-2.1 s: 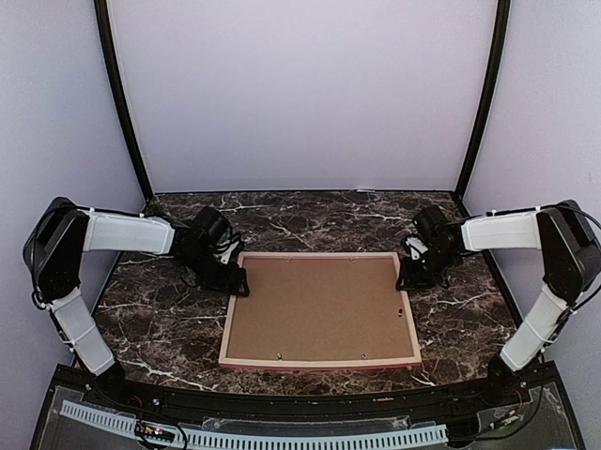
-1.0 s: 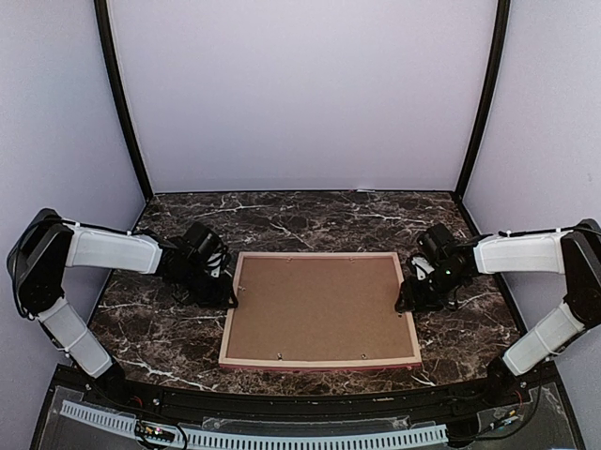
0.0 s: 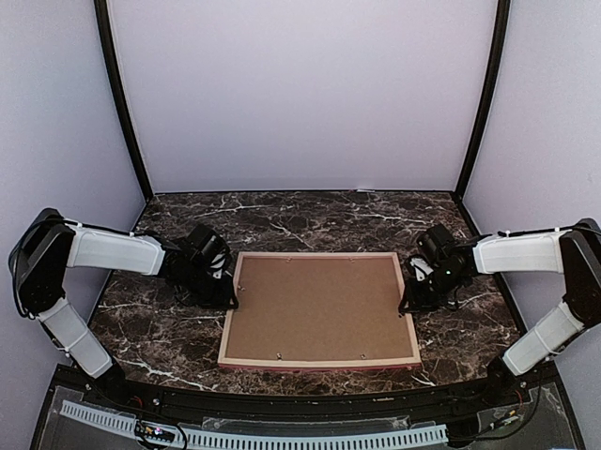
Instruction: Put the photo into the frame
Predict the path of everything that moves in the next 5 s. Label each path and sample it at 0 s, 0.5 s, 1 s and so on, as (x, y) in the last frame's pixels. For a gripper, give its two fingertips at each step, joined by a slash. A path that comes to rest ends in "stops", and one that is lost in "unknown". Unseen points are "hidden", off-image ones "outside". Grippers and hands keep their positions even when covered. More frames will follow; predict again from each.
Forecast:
pink picture frame with photo: (318, 305) (318, 305) (317, 305) (317, 305) (308, 295) (307, 287) (309, 279) (309, 281) (308, 282) (304, 281) (302, 282)
robot's left gripper: (228, 306)/(237, 306) (228, 306)/(237, 305) (225, 306)/(237, 305) (226, 302)/(239, 300) (223, 297)/(233, 296) (216, 267)/(242, 268) (267, 287)/(295, 317) (290, 308)/(307, 347) (287, 309)/(298, 336) (288, 311)/(295, 332) (291, 289)/(296, 303)
robot's right gripper: (400, 310)/(409, 310) (396, 311)/(409, 312) (394, 314)/(414, 316) (398, 329)/(414, 331) (396, 319)/(403, 320) (384, 299)/(390, 299) (389, 286)/(395, 286) (393, 284)/(399, 285) (394, 286)/(400, 286) (390, 281)/(402, 282) (398, 249)/(412, 251)

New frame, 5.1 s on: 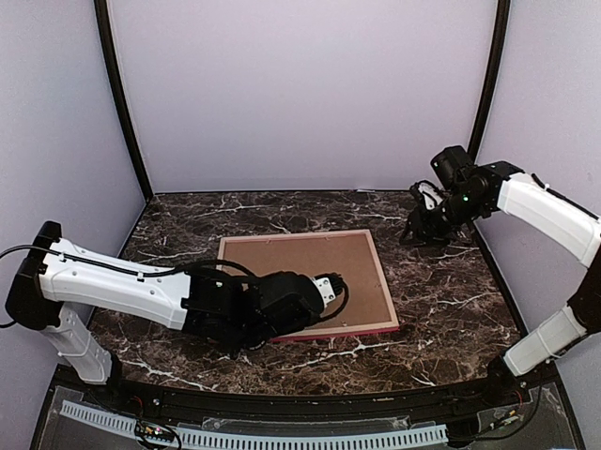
pink picture frame with photo: (301, 282) (301, 282) (301, 282) (299, 281) (299, 283) (298, 282) (299, 274) (302, 263) (296, 217) (293, 223) (295, 244)
robot's left gripper: (291, 281)/(297, 298) (292, 280)/(308, 317) (286, 288)/(305, 326) (292, 303)/(306, 343) (295, 306)/(303, 346) (296, 309)/(299, 328) (297, 300)/(299, 315) (311, 262)/(313, 273) (304, 171)/(310, 178) (278, 179)/(283, 182) (281, 197)/(284, 198)
robot's right gripper: (400, 243)/(414, 245) (389, 285)/(407, 287) (381, 300)/(395, 298) (384, 298)/(390, 298) (386, 284)/(392, 284) (387, 286)/(392, 286) (387, 270)/(400, 270) (415, 184)/(430, 187) (426, 175)/(441, 179) (419, 171)/(436, 176) (400, 174)/(414, 174)

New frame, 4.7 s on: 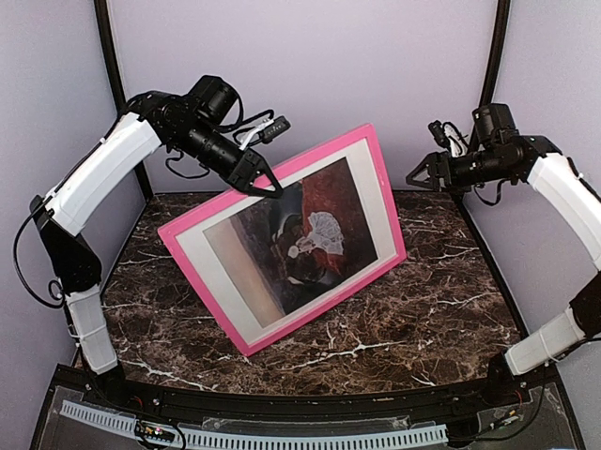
pink picture frame with photo: (292, 237) (297, 252) (301, 262) (306, 270) (313, 273) (327, 255) (323, 264) (321, 271) (320, 278) (319, 283) (318, 285)
robot's left gripper: (277, 191)/(281, 193) (283, 206)/(285, 206) (287, 213)/(288, 213) (287, 220)/(289, 220) (261, 185)/(273, 187) (216, 171)/(243, 174) (215, 223)/(241, 220) (211, 255)/(236, 247) (215, 275)/(240, 263) (222, 284)/(248, 273) (238, 306)/(265, 294)
robot's right gripper: (407, 180)/(424, 184) (390, 167)/(401, 163) (376, 187)/(377, 182) (376, 194)/(376, 192) (387, 205)/(388, 205) (402, 219)/(406, 225) (402, 247)/(405, 255) (401, 257)/(405, 267) (408, 267)/(419, 282) (413, 242)/(431, 253) (394, 255)/(413, 263)

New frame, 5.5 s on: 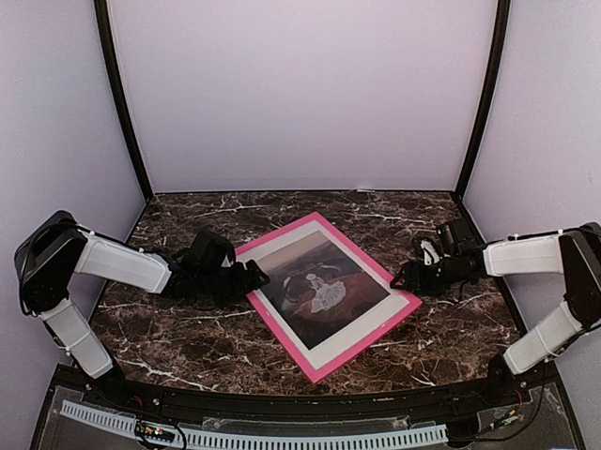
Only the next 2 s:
robot's left gripper: (244, 296)/(269, 281) (248, 261)/(273, 249) (206, 224)/(239, 221) (157, 209)/(192, 208) (153, 222)/(189, 224)
robot's right gripper: (390, 284)/(409, 290) (376, 316)/(393, 319) (384, 264)/(415, 262) (424, 223)/(461, 221) (430, 215)/(468, 215)

